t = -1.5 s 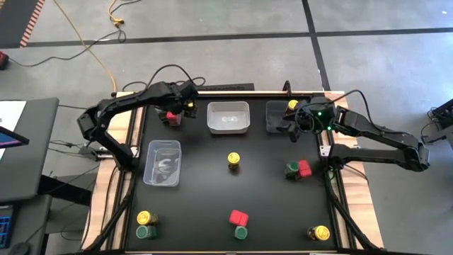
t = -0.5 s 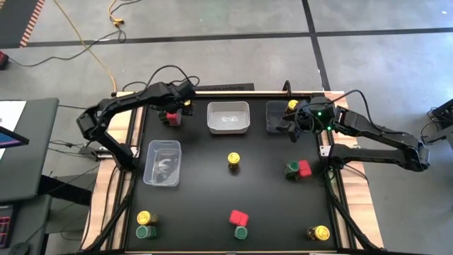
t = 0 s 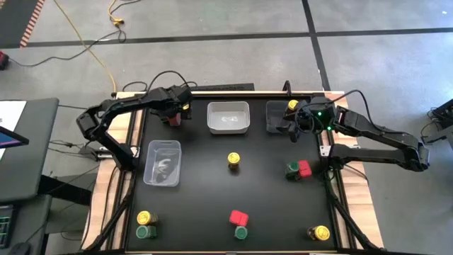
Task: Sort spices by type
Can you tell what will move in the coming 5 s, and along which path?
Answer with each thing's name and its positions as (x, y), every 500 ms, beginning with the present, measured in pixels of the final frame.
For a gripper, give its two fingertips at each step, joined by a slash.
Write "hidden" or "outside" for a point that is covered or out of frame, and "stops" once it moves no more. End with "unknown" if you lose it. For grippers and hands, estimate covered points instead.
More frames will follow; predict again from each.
spice tin with red lid: (173, 118) (173, 118) (173, 118) (175, 118) (183, 110) (194, 101) (207, 105) (220, 109) stops
robot's left gripper: (168, 112)/(182, 114) (167, 113)/(181, 115) (170, 113)/(182, 114) (171, 113)/(180, 113) (174, 113)/(183, 114) (188, 95)/(197, 98) (211, 81)/(217, 88) (224, 100)/(226, 110) (222, 103)/(222, 112) stops

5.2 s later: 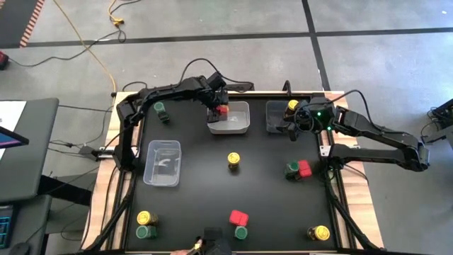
robot's left gripper: (221, 105)/(221, 114) (222, 104)/(221, 113) (222, 105)/(221, 113) (222, 103)/(221, 114) (219, 101)/(220, 112) (216, 105)/(221, 114) (211, 122)/(217, 133) (197, 151)/(207, 161) (182, 188)/(194, 196) (165, 211)/(179, 216) (168, 204)/(181, 210)
robot's right gripper: (276, 128)/(283, 120) (276, 126)/(284, 118) (276, 126)/(284, 118) (276, 126)/(284, 118) (276, 126)/(284, 119) (277, 128)/(285, 120) (278, 129)/(286, 121) (282, 128)/(289, 119) (283, 144)/(286, 134) (281, 150)/(285, 140) (282, 151)/(286, 141)

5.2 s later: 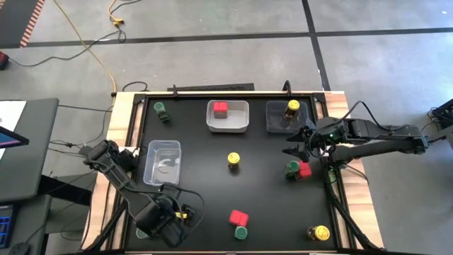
robot's left gripper: (167, 202)/(182, 209) (172, 205)/(189, 211) (153, 210)/(171, 212) (143, 205)/(161, 208) (143, 211)/(161, 213) (138, 213)/(156, 216) (138, 216)/(156, 218) (138, 215)/(155, 218) (137, 216)/(150, 219) (137, 217)/(149, 219) (150, 206)/(161, 208)

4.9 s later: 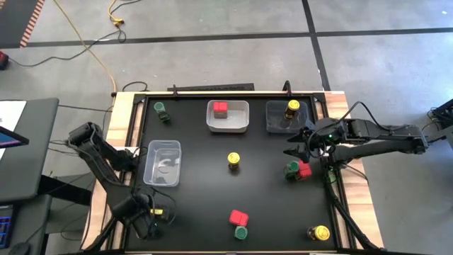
spice jar with dark label: hidden (177, 180) (205, 149) (230, 125) (243, 133) (246, 134) (248, 133) (249, 131) (250, 130) stops
robot's left gripper: (144, 211)/(156, 213) (169, 179)/(180, 182) (194, 139)/(203, 144) (226, 112)/(230, 122) (240, 121)/(243, 131) (241, 122)/(246, 131) (241, 118)/(246, 127) (241, 117)/(247, 126) (243, 116)/(249, 124) stops
robot's right gripper: (283, 152)/(287, 141) (280, 154)/(285, 142) (272, 140)/(277, 129) (274, 131)/(278, 121) (275, 142)/(280, 130) (256, 143)/(261, 130) (248, 142)/(252, 128) (248, 134)/(253, 121) (247, 136)/(253, 122) (248, 133)/(255, 120) (249, 133)/(254, 122)

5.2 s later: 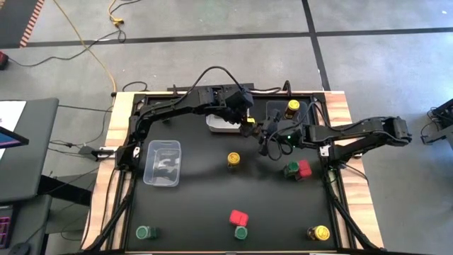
spice jar with dark label: (252, 128) (253, 128) (263, 117) (274, 117) (285, 116) (282, 115) (274, 113) (256, 118) (246, 121) stops
yellow jar lid: hidden hidden (227, 142) (223, 146) (219, 150) stops
robot's left gripper: (246, 118)/(252, 126) (245, 115)/(252, 124) (246, 109)/(255, 121) (251, 106)/(259, 120) (247, 117)/(254, 130) (237, 119)/(244, 130) (237, 115)/(243, 126) (238, 114)/(244, 125) (247, 111)/(254, 123) stops
robot's right gripper: (249, 132)/(253, 123) (249, 132)/(254, 123) (262, 126)/(267, 117) (273, 127)/(279, 118) (281, 124)/(287, 116) (281, 124)/(287, 116) (268, 123)/(274, 115) (250, 127)/(256, 118) (242, 130)/(247, 120) stops

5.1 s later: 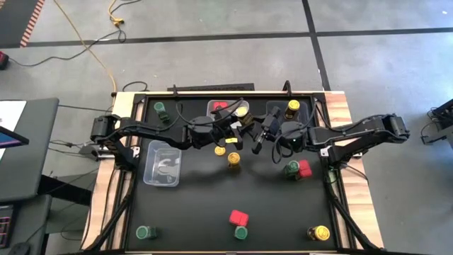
spice jar with dark label: (244, 119) (243, 120) (242, 124) (236, 118) (222, 125) (212, 144) (204, 160) stops
robot's left gripper: (247, 113)/(252, 121) (247, 114)/(252, 122) (246, 112)/(251, 120) (239, 105)/(245, 112) (226, 113)/(232, 120) (211, 134)/(218, 140) (208, 149)/(214, 156) stops
robot's right gripper: (242, 128)/(248, 117) (242, 129)/(248, 119) (242, 128)/(251, 115) (244, 131)/(254, 114) (247, 134)/(256, 117) stops

